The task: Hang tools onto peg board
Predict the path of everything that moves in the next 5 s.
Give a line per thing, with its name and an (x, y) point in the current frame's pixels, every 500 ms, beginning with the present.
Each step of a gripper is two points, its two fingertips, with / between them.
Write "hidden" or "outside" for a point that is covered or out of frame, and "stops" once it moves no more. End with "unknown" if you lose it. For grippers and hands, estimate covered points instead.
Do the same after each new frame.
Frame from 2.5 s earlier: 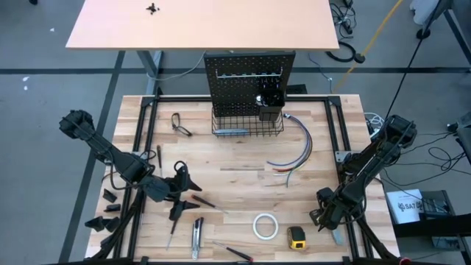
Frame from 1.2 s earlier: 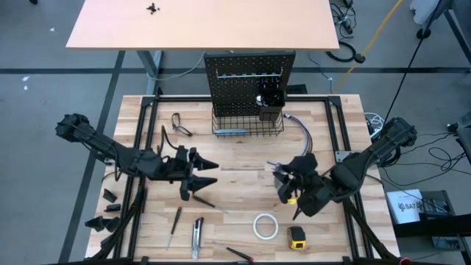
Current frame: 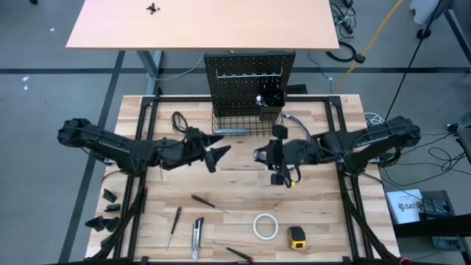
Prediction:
grey-blue utility knife: (261, 155) hidden hidden hidden hidden hidden (230, 129) stops
slim blue box cutter: (231, 132) hidden hidden hidden hidden hidden (241, 133) stops
robot's left gripper: (224, 136)/(231, 146) (208, 139)/(215, 149) (193, 135)/(201, 145) (194, 135)/(201, 146) (195, 137)/(202, 147) (195, 137)/(202, 148) (196, 140)/(202, 152) (203, 154)/(204, 169) (209, 165)/(206, 179) (207, 171)/(204, 185) (207, 170)/(204, 185)
robot's right gripper: (255, 159)/(256, 152) (231, 136)/(233, 130) (219, 127)/(220, 121) (226, 123)/(227, 118) (231, 122)/(232, 116) (228, 126)/(232, 111) (226, 151)/(231, 134) (253, 203)/(261, 186) (263, 234)/(273, 219) (276, 226)/(292, 219) (292, 242)/(310, 238)

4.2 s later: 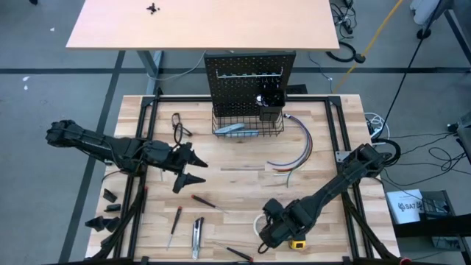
yellow and black tape measure: (297, 238) hidden hidden hidden hidden hidden hidden (227, 166) (224, 166) (222, 163) (222, 163)
robot's left gripper: (208, 167)/(206, 181) (206, 172)/(203, 186) (208, 169)/(205, 184) (208, 169)/(205, 184) (208, 168)/(205, 183) (209, 166)/(206, 181) (214, 159)/(207, 173) (223, 162)/(216, 174) (226, 155)/(223, 168) stops
robot's right gripper: (268, 231)/(281, 219) (285, 234)/(302, 228) (290, 240)/(308, 236) (286, 239)/(303, 235) (289, 237)/(304, 234) (286, 233)/(299, 230) (267, 199)/(278, 191) (232, 174)/(237, 162) (226, 171)/(230, 159) (224, 165)/(228, 153) (224, 165)/(228, 153)

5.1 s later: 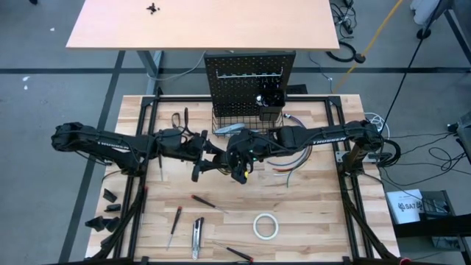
yellow and black tape measure: (222, 163) (227, 141) (222, 127) (229, 132) (231, 134) stops
robot's left gripper: (226, 154)/(224, 165) (224, 132)/(225, 142) (216, 120)/(218, 129) (224, 124)/(226, 131) (226, 128)/(228, 134) (226, 129)/(228, 137) (226, 129)/(229, 139) (227, 131)/(229, 140) (228, 134)/(229, 143) (228, 132)/(229, 146) (217, 126)/(220, 141)
robot's right gripper: (225, 165)/(229, 153) (248, 149)/(258, 134) (254, 150)/(264, 136) (245, 141)/(255, 129) (245, 138)/(254, 124) (239, 139)/(244, 123) (236, 143)/(239, 128) (233, 144)/(235, 128) (232, 141)/(234, 131) stops

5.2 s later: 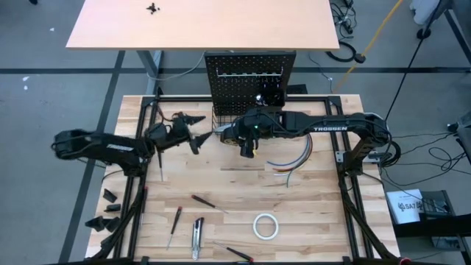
white tape roll: (266, 226) (266, 226) (266, 226) (266, 226) (266, 226) (266, 226) (266, 226) (266, 226) (266, 226) hidden (233, 154)
robot's left gripper: (206, 118)/(213, 133) (194, 109)/(203, 123) (195, 111)/(204, 125) (195, 111)/(204, 125) (201, 117)/(205, 134) (208, 146)/(205, 163) (208, 153)/(204, 170) (208, 154)/(203, 172) (208, 158)/(204, 175) (208, 156)/(205, 172) (210, 150)/(207, 154)
robot's right gripper: (233, 138)/(235, 127) (231, 139)/(233, 129) (232, 142)/(233, 132) (230, 144)/(231, 126) (230, 139)/(237, 121) (239, 174)/(247, 159) (250, 227)/(258, 210) (267, 224)/(275, 209) (269, 226)/(274, 214) (264, 200)/(265, 199) (246, 149)/(247, 148)

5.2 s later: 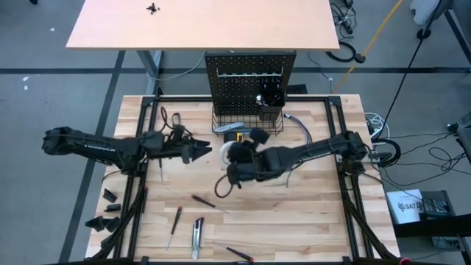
white tape roll: (233, 154) (228, 146) (224, 139) (224, 137) (225, 138) (230, 143) (236, 144) (238, 143) (253, 137) hidden hidden
robot's left gripper: (210, 144)/(212, 149) (215, 146)/(219, 153) (216, 141)/(219, 145) (217, 140)/(217, 141) (218, 142)/(218, 144) (223, 141)/(223, 145) (231, 145)/(231, 149) (231, 143)/(231, 147) (227, 142)/(228, 152) (219, 144)/(220, 155) (215, 138)/(217, 148)
robot's right gripper: (238, 144)/(239, 142) (229, 136)/(230, 135) (229, 129)/(230, 128) (229, 128)/(230, 127) (226, 150)/(228, 134) (242, 152)/(242, 137) (240, 145)/(241, 130) (241, 142)/(242, 137) (256, 137)/(257, 132) (261, 130)/(262, 126) (269, 126)/(270, 123)

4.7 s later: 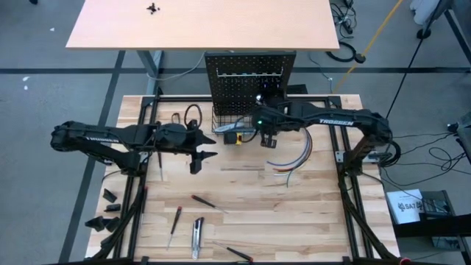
robot's left gripper: (216, 143)/(218, 153) (215, 137)/(218, 147) (216, 137)/(218, 147) (215, 138)/(217, 148) (202, 154)/(203, 164) (197, 179)/(195, 189) (199, 196)/(194, 205) (200, 210)/(201, 217) (200, 228)/(204, 231) (197, 233)/(203, 236) (190, 231)/(202, 236)
robot's right gripper: (264, 125)/(265, 121) (266, 126)/(267, 123) (271, 126)/(272, 120) (271, 131)/(274, 118) (263, 144)/(267, 130) (262, 169)/(265, 156) (262, 178)/(265, 165) (259, 178)/(261, 164) (261, 177)/(260, 163) (265, 180)/(267, 167) (265, 184)/(267, 171)

